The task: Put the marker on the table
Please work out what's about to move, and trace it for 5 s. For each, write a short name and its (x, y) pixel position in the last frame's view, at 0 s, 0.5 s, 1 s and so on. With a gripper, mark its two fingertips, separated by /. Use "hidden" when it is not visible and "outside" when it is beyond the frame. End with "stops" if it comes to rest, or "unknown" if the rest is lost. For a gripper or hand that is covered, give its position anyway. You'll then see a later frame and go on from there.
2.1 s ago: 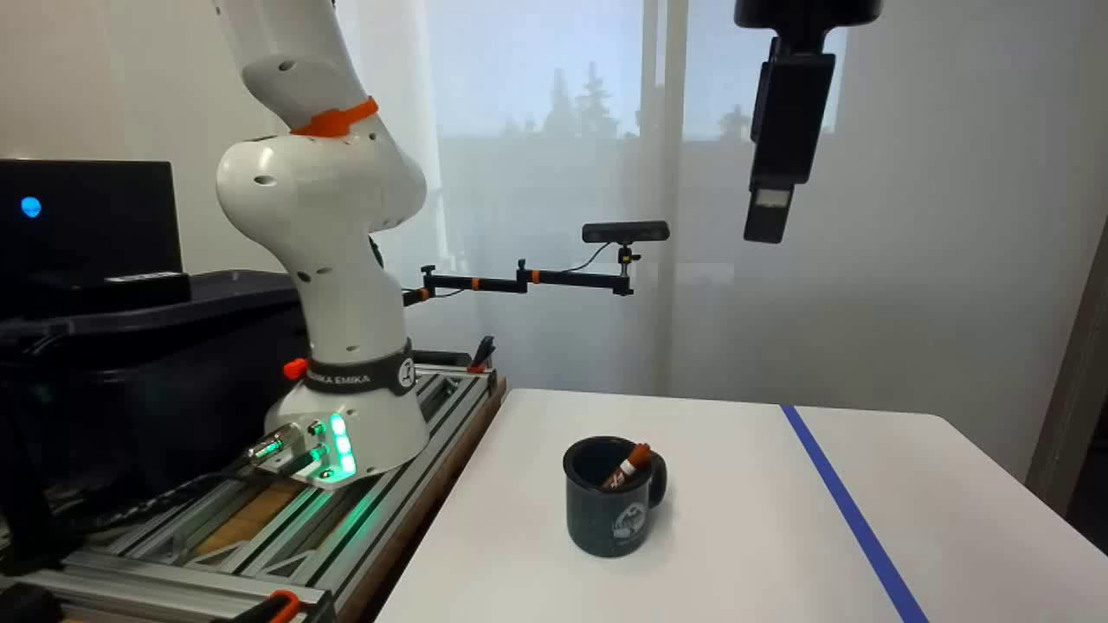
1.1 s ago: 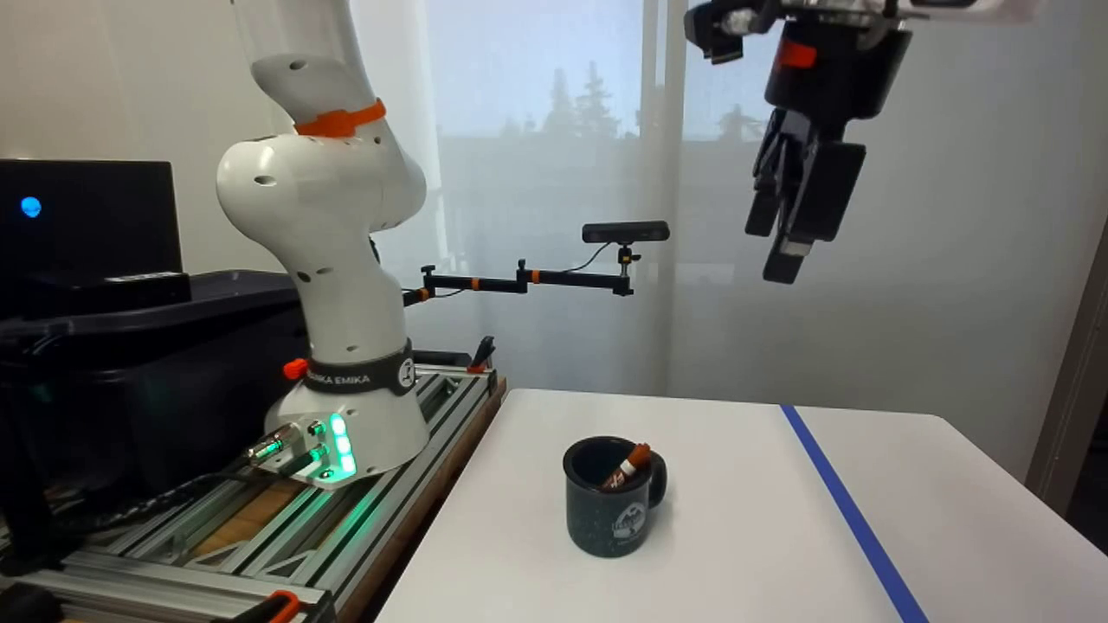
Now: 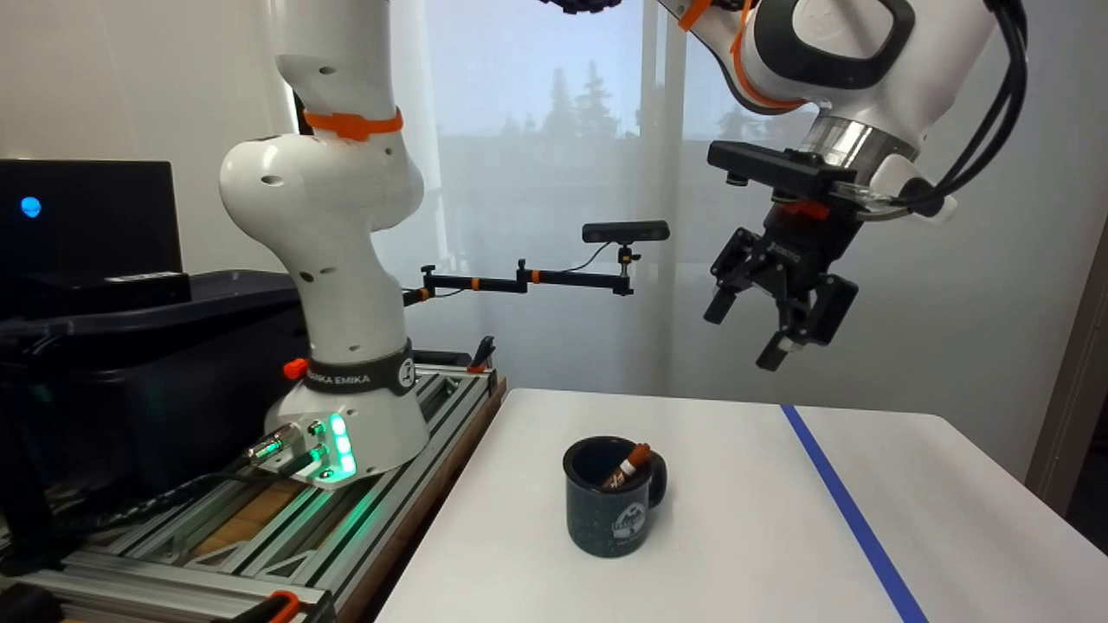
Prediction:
gripper: (763, 369)/(712, 325) (742, 391)/(694, 345) (704, 418)/(666, 371) (668, 440)/(638, 391) (653, 454)/(623, 405) (653, 462)/(620, 415) (659, 476)/(626, 432) (661, 480)/(638, 451) (674, 478)/(650, 449) (669, 470)/(648, 446) (653, 459)/(634, 434)

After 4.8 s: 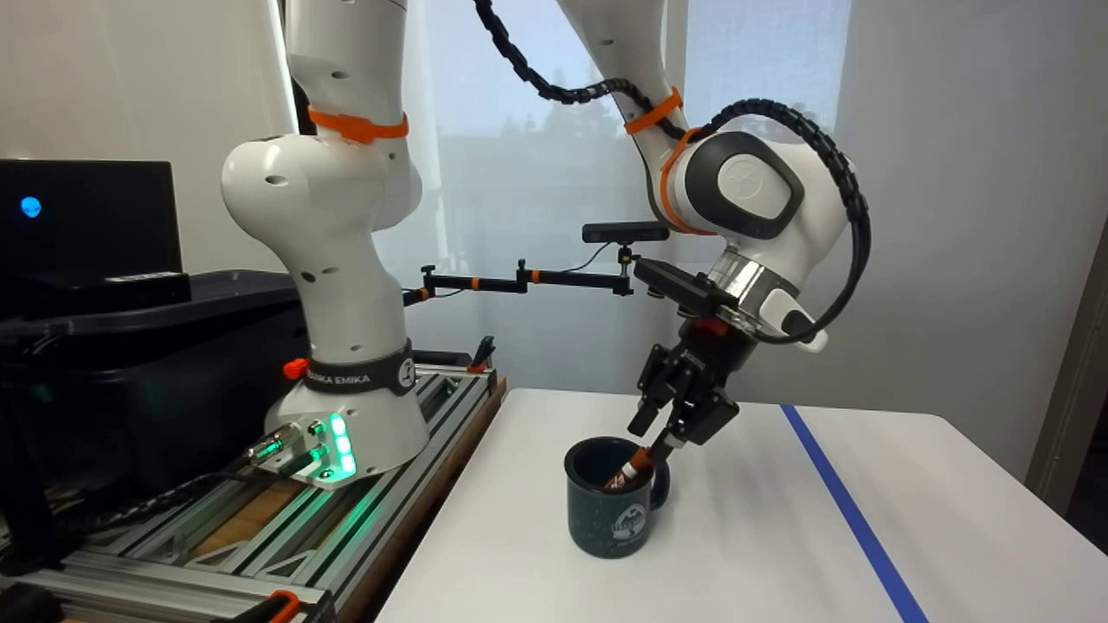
brown Expo marker: (616, 483) (616, 483) (618, 483) (619, 483) (620, 483) (625, 476) (625, 429) (604, 408) (574, 424) (558, 489) (585, 550)
gripper: (654, 460)/(635, 435) (649, 460)/(632, 437) (644, 464)/(629, 442) (642, 471)/(628, 450) (644, 466)/(637, 456) (651, 457)/(644, 448) (646, 412)/(640, 402) (628, 389)/(624, 378) (597, 406)/(596, 393) (588, 477)/(587, 461) (612, 543)/(609, 526)

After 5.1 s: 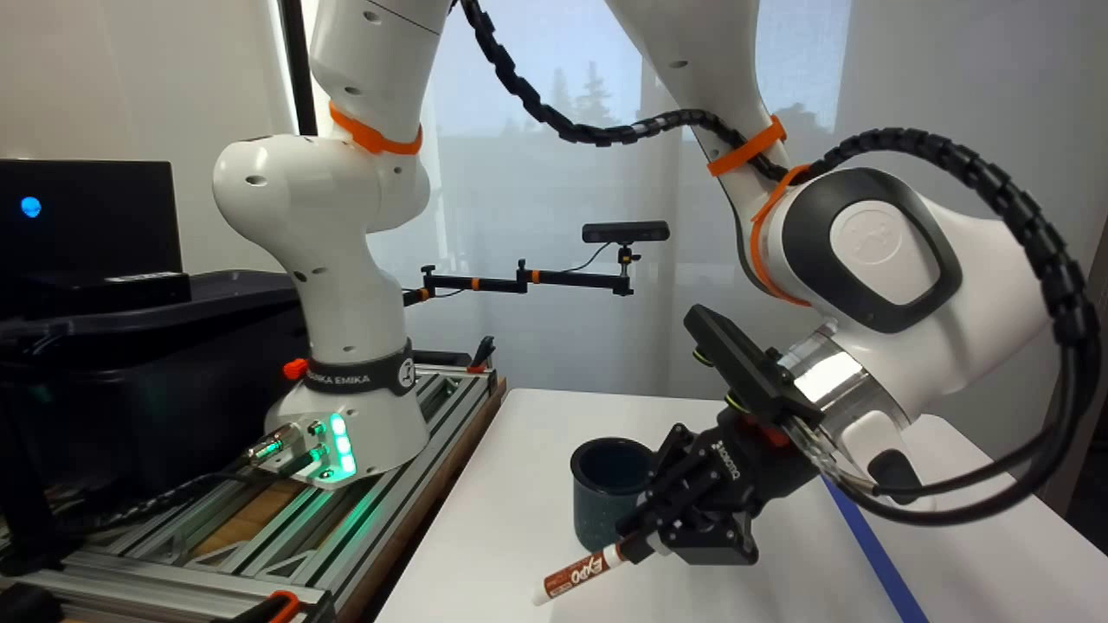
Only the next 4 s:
brown Expo marker: (592, 566) (644, 603) (673, 611) (693, 613) (704, 617) stops
gripper: (625, 556)/(621, 539) (677, 590)/(671, 574) (716, 605)/(708, 589) (742, 615)/(733, 600) (753, 620)/(740, 599) (781, 577)/(738, 518) (758, 453)/(725, 399) (746, 414)/(731, 373) (744, 413)/(731, 373)

